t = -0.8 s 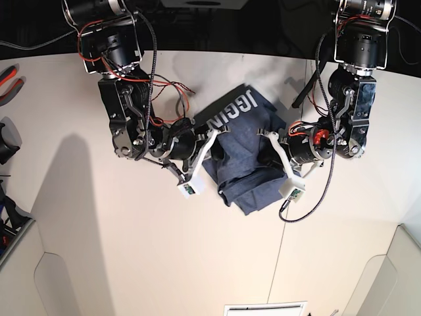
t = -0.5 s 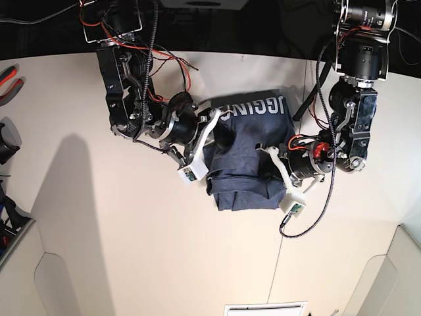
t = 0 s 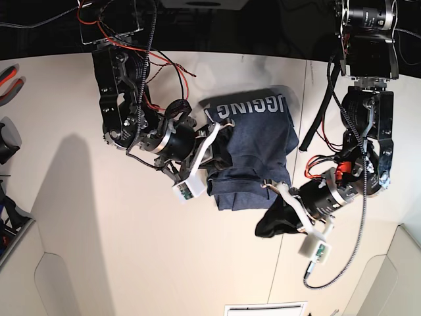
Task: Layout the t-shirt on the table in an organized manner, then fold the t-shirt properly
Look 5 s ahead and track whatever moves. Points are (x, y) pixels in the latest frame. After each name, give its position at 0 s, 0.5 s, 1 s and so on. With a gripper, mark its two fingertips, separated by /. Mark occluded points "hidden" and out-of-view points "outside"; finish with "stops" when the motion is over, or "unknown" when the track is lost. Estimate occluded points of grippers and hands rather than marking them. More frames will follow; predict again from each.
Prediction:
navy t-shirt with white lettering: (250, 150) (250, 150) (243, 147) (159, 155) (91, 161) stops
robot's left gripper: (260, 229)/(259, 229) (339, 218)/(338, 218) (356, 194)/(355, 194) (356, 192)/(355, 192) (355, 190)/(354, 190) (355, 214)/(354, 214) (390, 168)/(390, 168) (369, 55)/(368, 55) (302, 16)/(301, 16) (272, 2)/(272, 1) (282, 12)/(281, 12)
robot's right gripper: (225, 166)/(225, 166) (257, 211)/(257, 211) (234, 148)/(234, 148) (145, 152)/(145, 152) (88, 160)/(88, 160) (79, 238)/(79, 238) (72, 180)/(72, 180) (93, 36)/(93, 36) outside outside (156, 19)/(156, 19)

